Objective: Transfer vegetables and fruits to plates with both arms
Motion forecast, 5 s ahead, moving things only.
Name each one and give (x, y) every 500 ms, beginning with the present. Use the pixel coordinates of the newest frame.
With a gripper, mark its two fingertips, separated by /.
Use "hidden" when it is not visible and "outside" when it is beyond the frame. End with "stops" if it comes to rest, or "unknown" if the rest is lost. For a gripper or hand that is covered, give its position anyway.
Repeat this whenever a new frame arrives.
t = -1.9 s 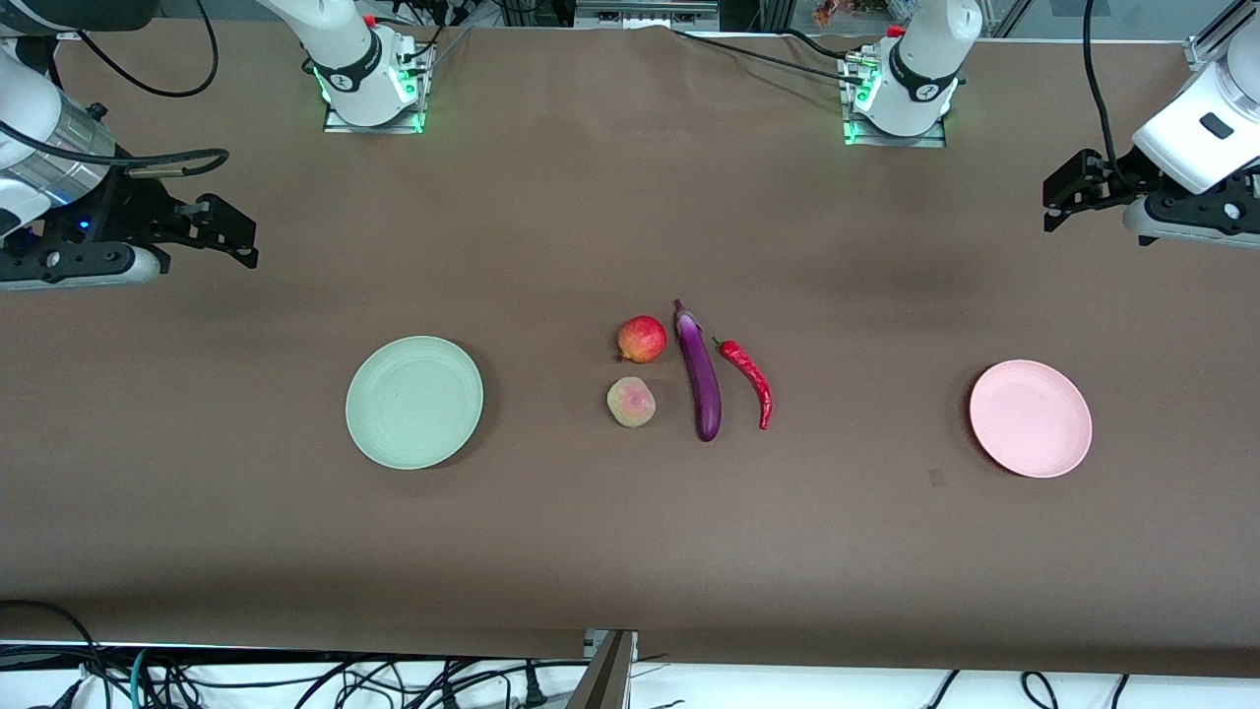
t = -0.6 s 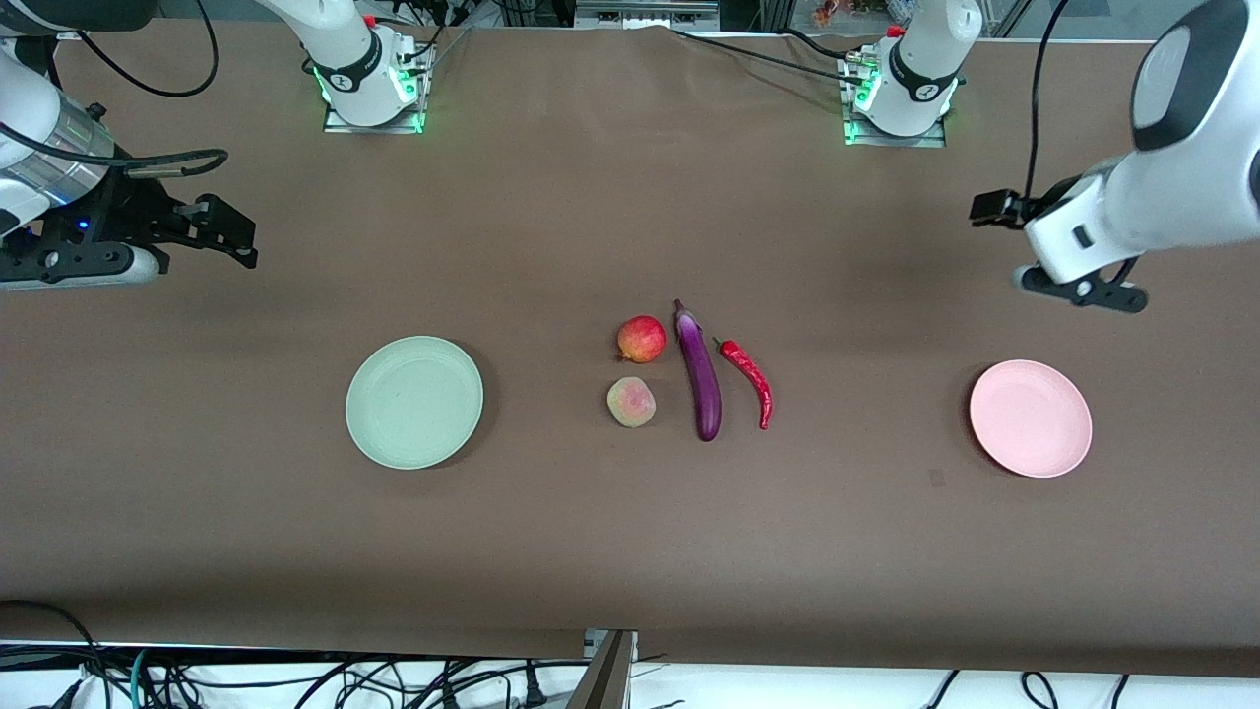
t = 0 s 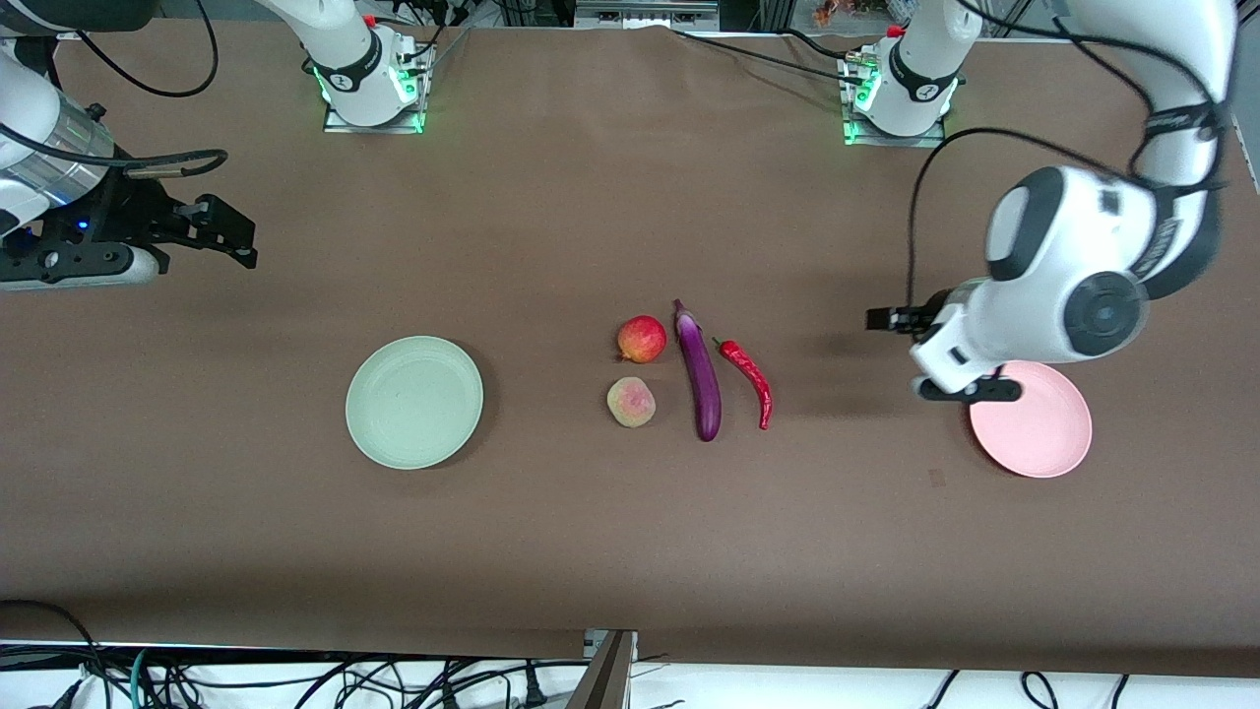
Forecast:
red chili pepper: (752, 378) (752, 378) (752, 378) (747, 382) (801, 378) (930, 371) (986, 392) (1042, 414) stops
robot's left gripper: (872, 322)/(932, 323) (785, 379)/(838, 370) (754, 389)/(796, 370) (737, 385)/(753, 375) (780, 378)/(789, 373) (952, 369)/(964, 367) (1042, 406)/(1054, 407) (1040, 415)/(1067, 420) (1030, 411)/(1086, 423) (1028, 408)/(1085, 420) (1023, 395)/(1081, 409)
robot's right gripper: (172, 267)/(251, 263) (172, 268)/(252, 263) (172, 269)/(251, 264) (172, 269)/(251, 264) (170, 271)/(250, 267) (177, 299)/(255, 295) (219, 334)/(289, 332) (299, 332)/(365, 330) (503, 361)/(561, 367) (581, 417)/(636, 419) (598, 424)/(651, 425)

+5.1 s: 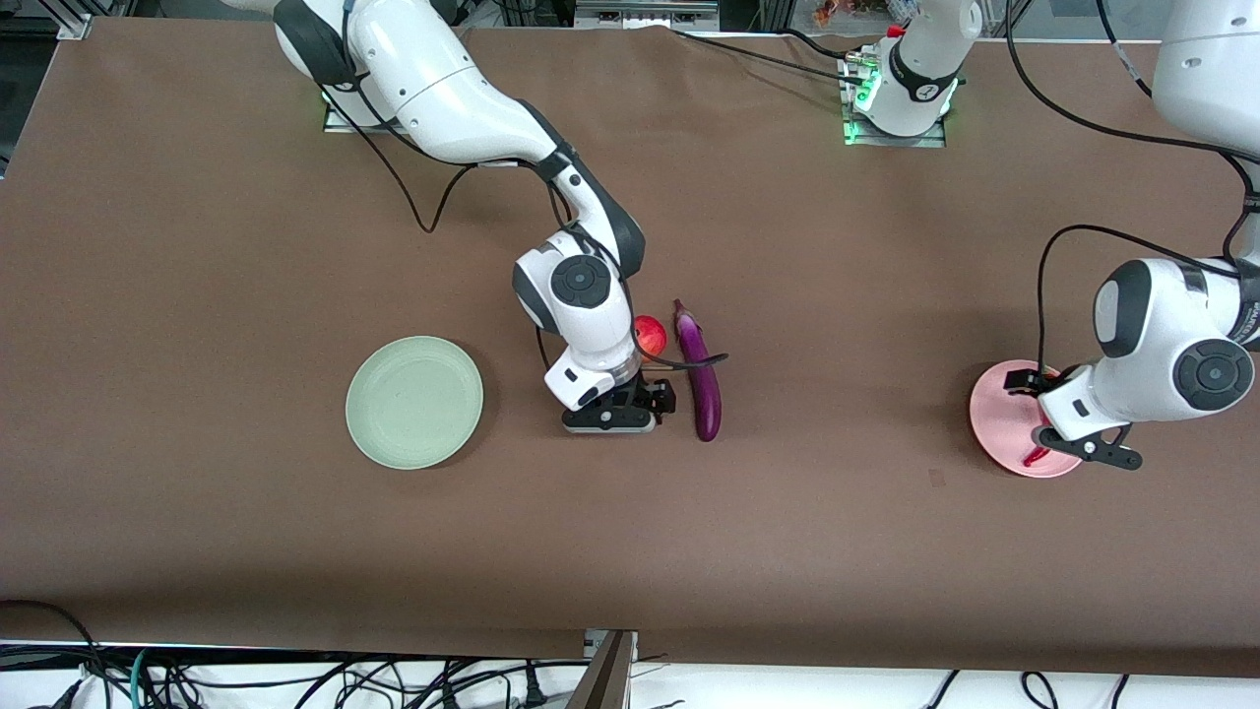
purple eggplant: (699, 374) (699, 374) (699, 374) (699, 374) (699, 374) (701, 374) (727, 371) (762, 366) hidden hidden (1042, 398)
robot's left gripper: (1013, 389)/(1071, 404) (956, 375)/(1017, 388) (881, 364)/(933, 371) (762, 385)/(812, 385) (708, 404)/(755, 402) (691, 399)/(725, 396) (711, 399)/(730, 397) (833, 385)/(855, 385) (972, 392)/(997, 396) (1014, 400)/(1040, 405) (1032, 417)/(1056, 423)
robot's right gripper: (604, 419)/(657, 419) (612, 416)/(653, 416) (581, 421)/(623, 421) (479, 425)/(524, 421) (413, 401)/(456, 395) (372, 409)/(414, 400) (351, 411)/(405, 402) (400, 394)/(455, 392) (524, 337)/(577, 350) (600, 322)/(645, 348) (617, 320)/(657, 348)

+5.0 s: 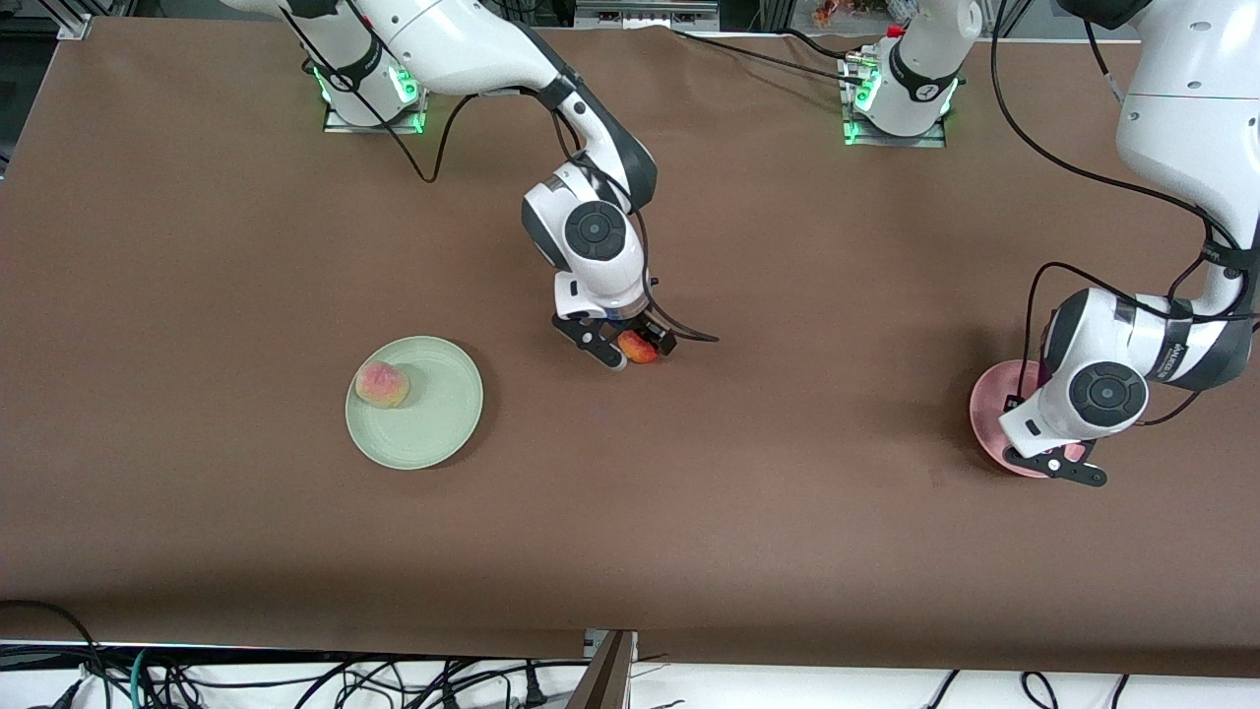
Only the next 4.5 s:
red pomegranate: (642, 339) (642, 339) (627, 349) (588, 358) (478, 365) (437, 388) stops
robot's left gripper: (1032, 417)/(1056, 423) (1019, 417)/(1058, 427) (1007, 400)/(1071, 410) (1064, 296)/(1143, 300) (1089, 260)/(1178, 263) (1081, 258)/(1164, 259) (1055, 244)/(1137, 248) stops
robot's right gripper: (617, 320)/(657, 349) (621, 323)/(660, 351) (624, 335)/(657, 358) (566, 351)/(606, 369) (444, 372)/(491, 375) (414, 396)/(459, 394) (395, 411)/(449, 410) (366, 383)/(428, 384) (241, 253)/(315, 254) (182, 204)/(256, 207)

